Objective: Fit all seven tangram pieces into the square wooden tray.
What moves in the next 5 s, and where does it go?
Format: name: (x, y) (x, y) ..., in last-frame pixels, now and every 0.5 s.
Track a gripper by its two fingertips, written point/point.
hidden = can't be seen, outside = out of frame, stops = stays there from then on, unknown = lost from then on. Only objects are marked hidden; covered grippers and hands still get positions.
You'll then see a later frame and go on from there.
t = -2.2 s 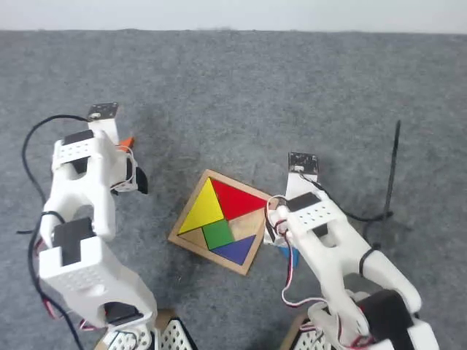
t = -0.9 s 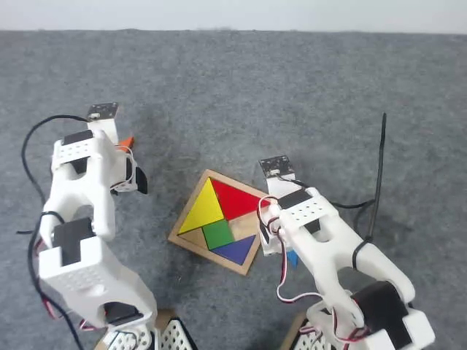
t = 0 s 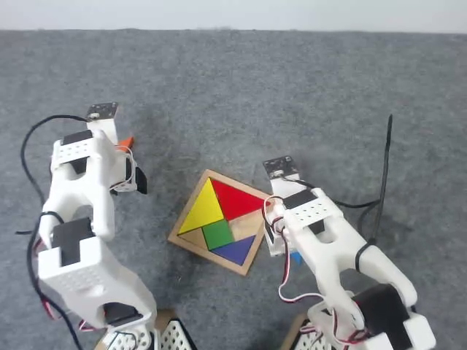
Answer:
small blue triangle: (293, 252) (296, 257) (300, 263) (283, 241) (252, 227) (242, 224) (239, 227) hidden hidden hidden hidden
right gripper: (282, 254)/(305, 246) (286, 263)/(306, 254) (287, 269)/(308, 260) (271, 246)/(291, 236) (242, 233)/(260, 222) (231, 228)/(250, 219) (228, 231)/(247, 222) (229, 229)/(248, 219) (229, 227)/(248, 216) (231, 226)/(250, 215) (235, 227)/(253, 216)

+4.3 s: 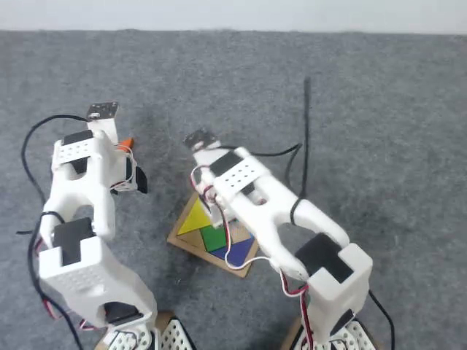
small blue triangle: hidden hidden (246, 221) (236, 227) stops
orange parallelogram: (117, 155) (117, 155) (117, 155) (117, 155) (117, 155) (117, 155) (117, 155) (117, 155) (117, 160) (117, 168) (117, 175)
left gripper: (145, 194)/(104, 195) (145, 194)/(104, 195) (145, 194)/(104, 195) (145, 194)/(104, 195) (139, 175)/(99, 177) (135, 160)/(96, 161) (138, 162)/(100, 154) (136, 163)/(100, 156) (132, 166)/(102, 160) (131, 174)/(102, 167) (131, 182)/(102, 174)
right gripper: (229, 225)/(248, 214) (233, 226)/(252, 216) (237, 227)/(255, 217) (227, 237)/(245, 225) (237, 234)/(255, 223) (245, 232)/(263, 222) (252, 231)/(270, 222) (279, 226)/(298, 219) stops

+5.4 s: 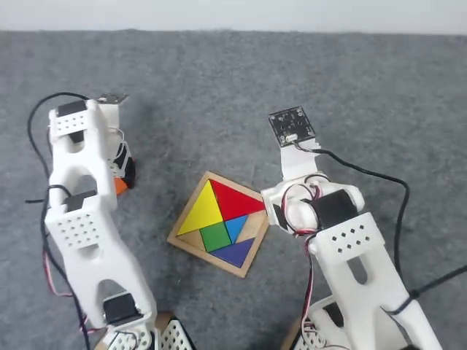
orange parallelogram: (117, 181) (121, 178) (124, 176) stops
left gripper: (131, 188)/(103, 180) (137, 186)/(106, 181) (141, 185)/(108, 181) (140, 186)/(109, 183) (133, 191)/(106, 190) (124, 195)/(103, 199) (129, 188)/(106, 199) (135, 181)/(109, 200) (133, 174)/(107, 193) (134, 174)/(108, 190) (136, 176)/(111, 189)
right gripper: (282, 227)/(301, 219) (282, 227)/(301, 220) (282, 227)/(301, 220) (292, 209)/(310, 205) (312, 209)/(329, 208) (331, 227)/(348, 227) (335, 234)/(351, 234) (339, 241)/(353, 242) stops

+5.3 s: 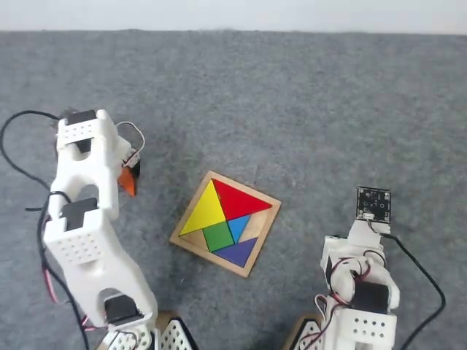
orange parallelogram: (124, 176) (123, 184) (123, 184) (123, 184) (122, 184) (122, 184) (120, 191) (119, 194) (119, 194) (118, 196) (116, 200)
left gripper: (137, 178)/(113, 189) (137, 184)/(112, 193) (128, 191)/(110, 198) (134, 166)/(107, 191) (133, 172)/(108, 192) (133, 179)/(109, 193) (128, 192)/(109, 200) (124, 191)/(104, 203) (129, 186)/(106, 205) (129, 187)/(106, 204) (127, 195)/(107, 207)

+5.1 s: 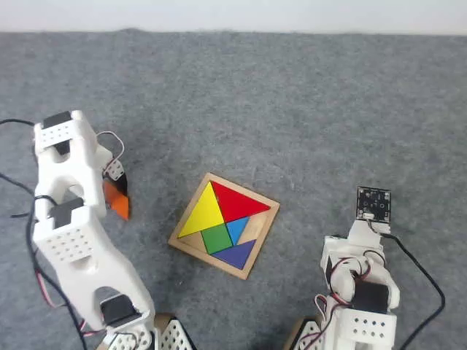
orange parallelogram: (116, 201) (116, 201) (116, 201) (117, 196) (115, 204) (117, 206) (128, 216) (140, 226) stops
left gripper: (126, 196)/(107, 207) (120, 184)/(100, 196) (131, 192)/(107, 214) (127, 193)/(108, 207) (120, 202)/(105, 211) (118, 204)/(103, 213) (126, 207)/(113, 212) (134, 209)/(123, 211) (89, 197)/(76, 208) (52, 191)/(36, 209) (43, 210)/(28, 226)
right gripper: (339, 241)/(353, 242) (339, 241)/(353, 242) (339, 241)/(353, 242) (339, 241)/(353, 242) (339, 241)/(353, 242) (339, 241)/(353, 242) (339, 241)/(353, 242) (339, 241)/(353, 242) (327, 240)/(343, 240) (304, 237)/(320, 234) (234, 228)/(244, 215)

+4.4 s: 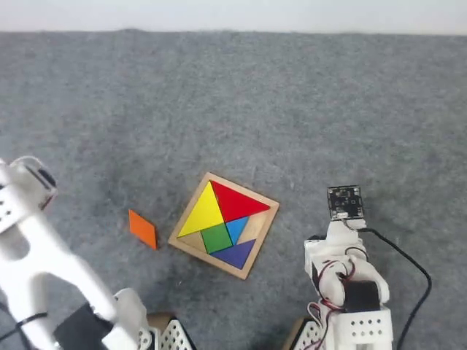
orange parallelogram: (142, 229) (142, 229) (142, 229) hidden hidden hidden hidden hidden (204, 148) (269, 168) (263, 209)
left gripper: (54, 187)/(38, 206) (45, 206)/(30, 222) (36, 226)/(22, 239) (31, 231)/(17, 244) (26, 236)/(13, 250) stops
right gripper: (318, 239)/(336, 238) (248, 230)/(259, 219) (177, 220)/(183, 200) (161, 231)/(168, 207) (145, 241)/(153, 215) (140, 244)/(146, 218) (143, 237)/(148, 216) (151, 221)/(161, 202) (186, 163)/(205, 153) (256, 167)/(280, 166) (252, 206)/(274, 206)

